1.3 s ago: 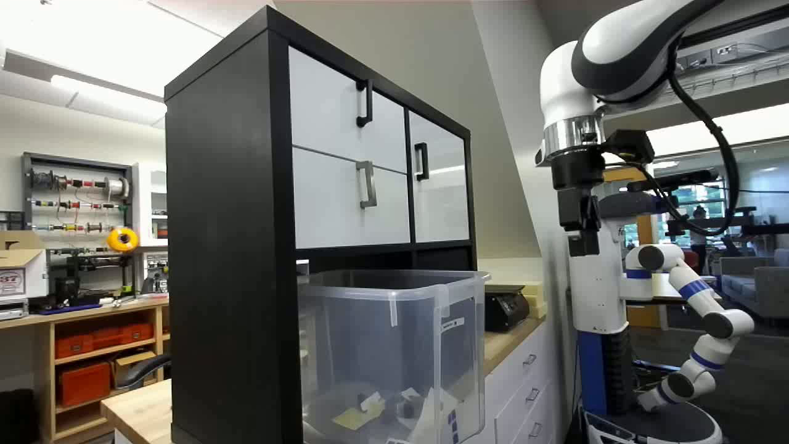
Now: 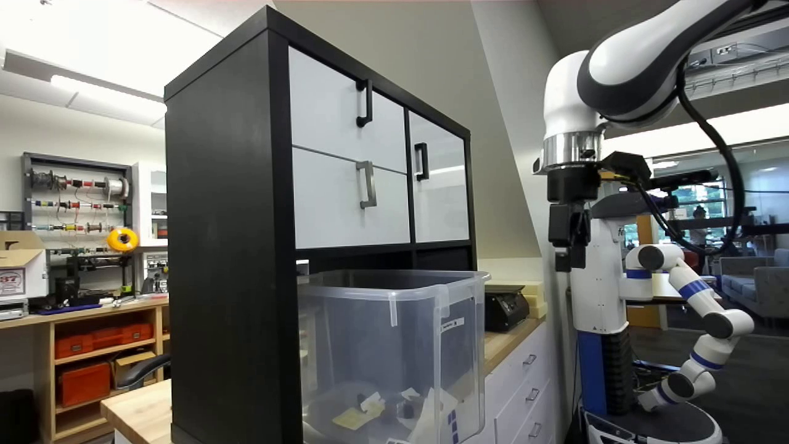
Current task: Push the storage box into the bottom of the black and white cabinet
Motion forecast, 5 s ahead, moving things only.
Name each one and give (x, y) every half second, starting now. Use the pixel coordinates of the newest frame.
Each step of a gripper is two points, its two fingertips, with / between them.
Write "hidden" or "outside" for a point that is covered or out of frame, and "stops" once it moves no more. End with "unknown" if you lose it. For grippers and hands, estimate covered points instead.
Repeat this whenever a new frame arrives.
clear plastic storage box: (382, 363) (382, 363) (382, 363) (382, 363) (380, 362) (369, 360) (350, 357) (333, 355) stops
black robot gripper: (562, 271)/(578, 268) (540, 300)/(558, 293) (516, 326)/(536, 317) (482, 336)/(503, 324) (452, 344)/(473, 329) (429, 345)/(453, 329) (401, 340)/(427, 326) (374, 337)/(402, 323) (383, 340)/(412, 327) (423, 336)/(445, 322) (466, 316)/(483, 308)

